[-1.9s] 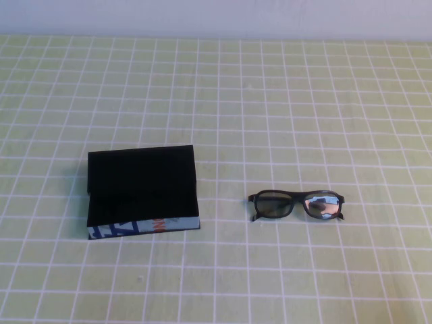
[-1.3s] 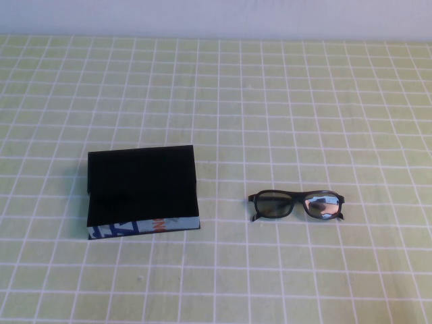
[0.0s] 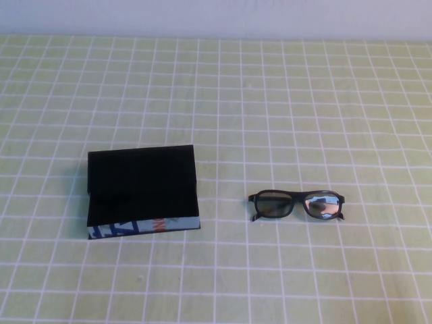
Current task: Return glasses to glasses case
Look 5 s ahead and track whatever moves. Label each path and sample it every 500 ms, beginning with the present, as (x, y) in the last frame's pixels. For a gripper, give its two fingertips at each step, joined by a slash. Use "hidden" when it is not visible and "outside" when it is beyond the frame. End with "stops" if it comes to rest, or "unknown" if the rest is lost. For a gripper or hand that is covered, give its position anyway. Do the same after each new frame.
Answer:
robot's right gripper: outside outside outside outside outside outside (429, 278)/(429, 278) (398, 252)/(398, 252) (316, 217)/(317, 213) (300, 208)/(298, 185) (300, 215)/(297, 194)

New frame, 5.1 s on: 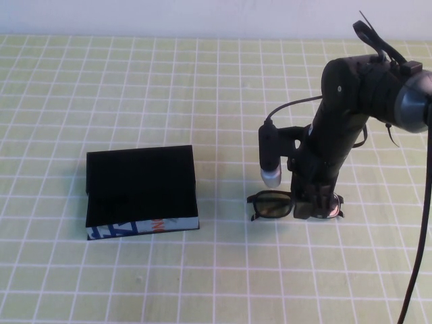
black-framed glasses: (296, 205) (296, 196) (296, 209) (296, 209) (296, 209) (297, 210) (294, 211) (220, 188) (181, 191) (156, 202) (142, 208)
robot's right gripper: (299, 215)/(297, 194) (296, 205)/(293, 185) (301, 205)/(298, 184) (298, 210)/(295, 190) (297, 217)/(295, 197) (302, 214)/(300, 202) (301, 213)/(301, 212) (231, 183)/(230, 181) (153, 196)/(152, 194) (145, 203)/(145, 201) (145, 211)/(144, 209)

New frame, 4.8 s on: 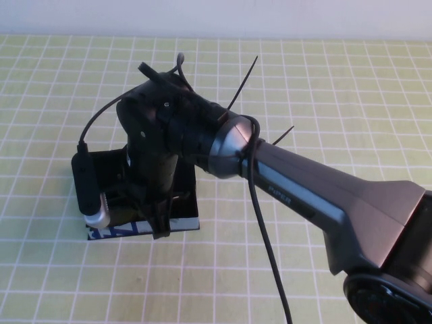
robot's left gripper: outside outside outside outside outside outside outside outside outside (108, 231)/(108, 231) (133, 236)/(133, 236)
robot's right gripper: (146, 209)/(145, 207) (145, 211)/(144, 209) (150, 205)/(150, 204) (150, 208)/(150, 207) (150, 214)/(148, 203) (153, 177)/(154, 165) (209, 102)/(209, 102) (202, 99)/(202, 99) (202, 110)/(202, 110) (203, 110)/(203, 110) (195, 125)/(195, 125)

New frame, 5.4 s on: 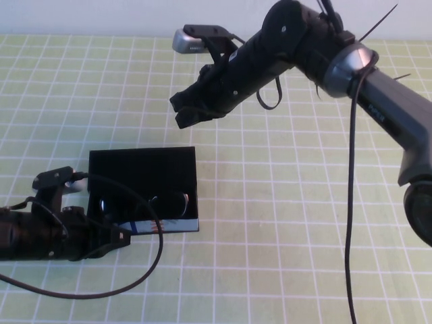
black glasses case: (143, 192) (143, 193) (143, 192) (143, 192) (145, 193) (146, 194) (146, 195) (147, 195) (145, 197) (141, 205) (139, 214)
robot's left gripper: (129, 238)/(129, 238) (127, 237)/(127, 237) (127, 237)/(127, 237) (128, 236)/(128, 236) (129, 236)/(129, 236) (129, 236)/(129, 236) (127, 236)/(127, 236) (127, 235)/(127, 235) (126, 235)/(126, 235) (109, 236)/(109, 236) (52, 176)/(52, 176)
robot's right gripper: (182, 122)/(182, 122) (181, 154)/(181, 154) (173, 125)/(173, 125) (187, 132)/(187, 132) (188, 155)/(188, 155) (178, 147)/(178, 147) (168, 152)/(168, 152) (200, 168)/(200, 168) (182, 167)/(182, 167) (138, 183)/(138, 183) (138, 213)/(138, 213)

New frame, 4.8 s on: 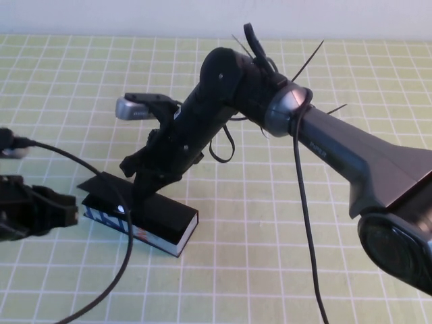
robot's left gripper: (73, 205)/(73, 205) (14, 155)/(14, 155) outside outside stops
robot's right gripper: (137, 194)/(137, 194) (138, 212)/(138, 212) (163, 127)/(163, 127) (243, 136)/(243, 136) (350, 251)/(350, 251) (387, 245)/(387, 245) outside outside outside outside outside

